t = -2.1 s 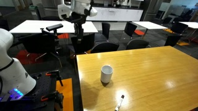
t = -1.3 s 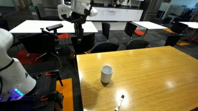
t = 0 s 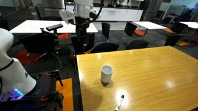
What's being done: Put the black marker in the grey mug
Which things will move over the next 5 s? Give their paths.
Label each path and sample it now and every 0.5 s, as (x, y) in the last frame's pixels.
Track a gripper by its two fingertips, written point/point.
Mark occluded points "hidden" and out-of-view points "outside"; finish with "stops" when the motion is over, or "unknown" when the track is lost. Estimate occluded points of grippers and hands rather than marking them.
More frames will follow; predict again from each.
gripper: (84, 48)/(79, 41) (91, 56)/(84, 48) (97, 64)/(88, 57) (103, 70)/(92, 63) (108, 77)/(95, 69) (111, 86)/(98, 77) (112, 91)/(99, 82) (112, 91)/(99, 82) (117, 94)/(104, 84) (121, 96)/(108, 86) (125, 101)/(112, 91)

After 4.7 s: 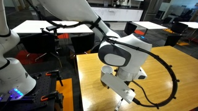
white marker with black cap: (119, 103) (119, 103) (119, 103) (119, 103) (119, 103) (119, 103) (119, 102) (119, 101) (121, 98) (122, 94) (119, 87)
gripper: (122, 99)/(109, 89) (126, 103)/(114, 93) (126, 104)/(114, 94) (124, 106)/(112, 96) (123, 107)/(111, 98) (122, 108)/(112, 100) (119, 107)/(114, 102) (119, 105)/(116, 103) (122, 103)/(119, 101) (123, 99)/(121, 97) (120, 92)/(118, 90)

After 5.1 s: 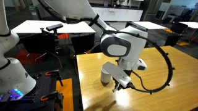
white marker with black cap: (118, 85) (115, 76) (114, 69) (113, 62) (115, 61) (118, 59) (118, 57) (119, 56) (118, 56) (117, 57) (116, 57)
gripper: (119, 90)/(117, 87) (115, 80)/(113, 78) (113, 69)/(111, 67) (111, 64)/(110, 63) (114, 64)/(112, 62) (116, 61)/(115, 60) (116, 59)/(115, 58) (116, 59)/(116, 58) (115, 59)/(115, 58) (114, 59)/(114, 58) (113, 59)/(114, 58)

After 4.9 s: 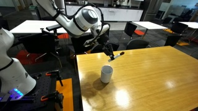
white marker with black cap: (116, 57) (114, 58) (112, 59) (110, 62) (111, 64) (110, 69) (107, 73) stops
gripper: (113, 59)/(114, 58) (111, 59)/(112, 58) (109, 61)/(110, 60) (108, 64)/(109, 63) (109, 66)/(110, 65) (108, 66)/(111, 63) (106, 63)/(112, 58) (108, 57)/(111, 51) (103, 56)/(104, 49) (99, 53)/(98, 46) (99, 46)/(97, 40)

